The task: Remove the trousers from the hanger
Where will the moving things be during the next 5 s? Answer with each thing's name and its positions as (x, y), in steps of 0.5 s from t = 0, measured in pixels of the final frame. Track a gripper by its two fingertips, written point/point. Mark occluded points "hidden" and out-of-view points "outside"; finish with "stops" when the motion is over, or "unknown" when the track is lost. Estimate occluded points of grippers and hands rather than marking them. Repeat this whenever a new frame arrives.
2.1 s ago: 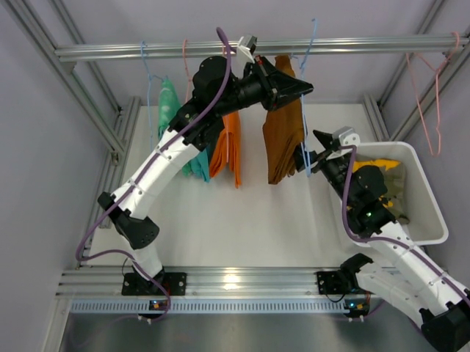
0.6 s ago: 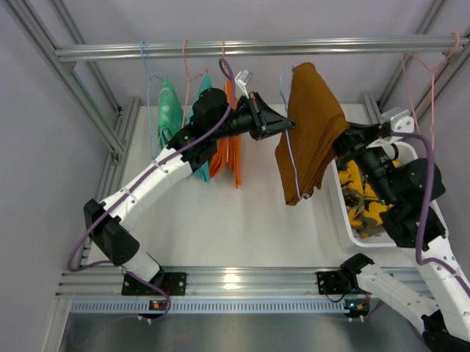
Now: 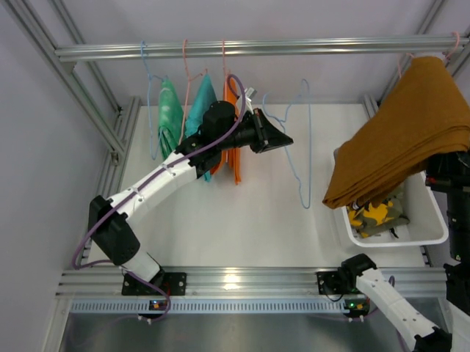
brown trousers: (408, 136) (421, 183) (426, 214) (410, 201) (394, 192) (388, 194) (384, 197) stops
blue wire hanger: (296, 139) (296, 139) (294, 138) (292, 135) (289, 133) (290, 133) (291, 133) (290, 133) (297, 136) (303, 145) (306, 155)
robot's left gripper: (292, 142)/(292, 141) (292, 142)/(292, 142) (290, 140)/(290, 140) (285, 136)/(286, 136) (285, 135)/(285, 135) (285, 135)/(285, 135) (285, 137)/(285, 136) (285, 137)/(286, 137) (292, 143)/(292, 143) (300, 150)/(300, 150) (299, 149)/(307, 147)
robot's right gripper: (443, 121)/(447, 120) outside (444, 190)/(448, 191) (388, 172)/(390, 172) (361, 167)/(366, 167) (361, 161)/(398, 158) (361, 161)/(393, 159) (350, 172)/(375, 171) (341, 147)/(367, 134) (292, 175)/(309, 160) (299, 160)/(299, 160)

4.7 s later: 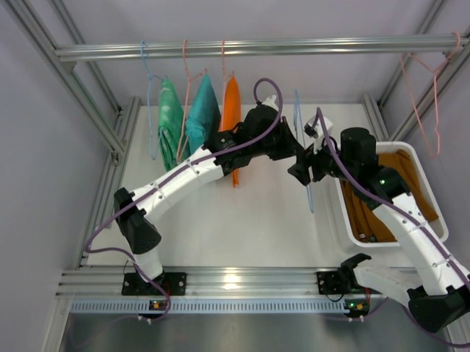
blue wire hanger: (303, 150) (308, 158) (329, 163) (366, 123) (392, 95) (414, 94) (425, 92) stops
orange trousers: (229, 134) (229, 134) (228, 134) (228, 134) (228, 134) (228, 134) (228, 134) (228, 134) (228, 134) (229, 134) (245, 133)
pink wire hanger: (225, 103) (225, 103) (225, 103) (225, 103) (225, 103) (225, 103) (225, 103) (225, 103) (226, 104) (227, 103) (234, 99)
robot's left gripper: (302, 151)/(302, 151) (289, 148)/(314, 145) (271, 117)/(292, 126) (258, 111)/(280, 118) (246, 112)/(268, 118) (234, 110)/(256, 113) (227, 106)/(250, 108) (214, 100)/(238, 101) (225, 103)/(246, 102) (241, 96)/(246, 93) (247, 92)/(247, 92)
robot's right gripper: (289, 170)/(301, 159) (307, 159)/(307, 159) (332, 164)/(332, 164) (366, 127)/(367, 127) (395, 96)/(396, 96) (407, 101)/(408, 101) (420, 101)/(421, 101) (401, 107)/(428, 106) (396, 108)/(434, 103) (385, 112)/(425, 103) (376, 118)/(413, 107)

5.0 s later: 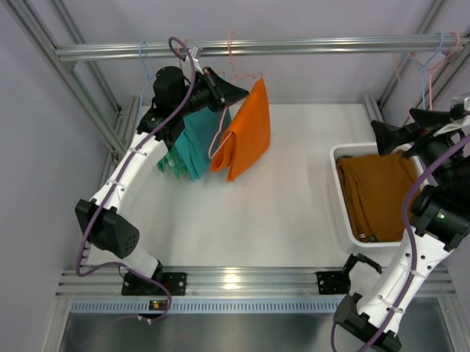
orange trousers: (245, 133) (242, 129) (282, 155) (269, 142) (278, 136) (279, 134) (281, 133) (290, 133) (303, 135) (334, 121) (402, 131)
pink wire hanger: (234, 99) (249, 99) (283, 117) (284, 107) (287, 104) (292, 103) (293, 104) (295, 106) (281, 111) (277, 129) (275, 141)
robot's left gripper: (247, 92)/(247, 92) (268, 93)/(268, 93) (297, 109)/(297, 109) (300, 97)/(300, 96) (298, 94)/(298, 94) (306, 93)/(306, 93) (309, 93)/(309, 93) (309, 94)/(310, 94) (286, 106)/(286, 106) (281, 128)/(281, 128) (278, 140)/(278, 140)
robot's right gripper: (375, 119)/(411, 108) (363, 130)/(395, 115) (307, 164)/(330, 146) (287, 168)/(312, 148) (279, 162)/(304, 142) (284, 155)/(311, 139) (283, 146)/(312, 132) (303, 132)/(304, 131) (318, 110)/(319, 109) (356, 90)/(358, 90) (439, 95)/(441, 95)

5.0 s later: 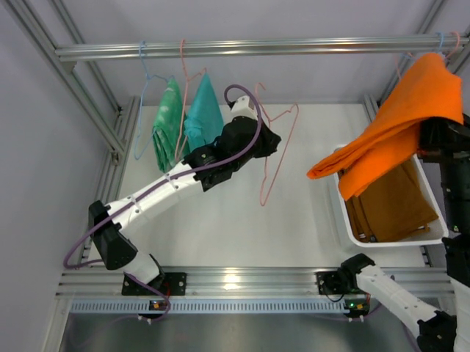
orange trousers: (400, 126) (423, 194) (415, 205) (392, 195) stops
pink wire hanger: (275, 141) (272, 143) (270, 141) (274, 139) (275, 137) (283, 133) (299, 138) (301, 134) (309, 126) (334, 118) (364, 94)
robot's left gripper: (278, 139)/(279, 139) (277, 142)/(277, 142) (275, 140)/(275, 140) (278, 137)/(278, 137) (278, 137)/(279, 137) (293, 129)/(293, 129) (303, 131)/(303, 131) (304, 127)/(304, 127) (285, 126)/(317, 128) (254, 103)/(286, 108) (234, 105)/(263, 109)
robot's right gripper: (431, 93)/(434, 92) outside (441, 185)/(443, 185) (384, 166)/(386, 166) (361, 156)/(390, 146) (342, 157)/(361, 145) (295, 169)/(305, 160) (292, 156)/(294, 155) (303, 153)/(303, 152) (330, 147)/(330, 147) (361, 114)/(362, 114)

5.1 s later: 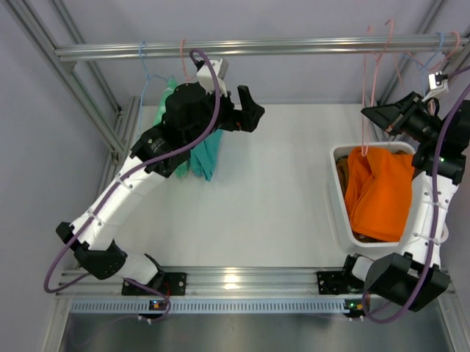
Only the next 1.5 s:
pink wire hanger: (372, 87) (387, 88) (387, 95) (375, 93)
robot's left gripper: (234, 105)/(262, 110) (220, 105)/(247, 107) (197, 111)/(226, 116) (123, 120)/(158, 120)
robot's right gripper: (364, 109)/(364, 110) (370, 108)/(372, 109) (366, 114)/(386, 117) (349, 122)/(382, 110)

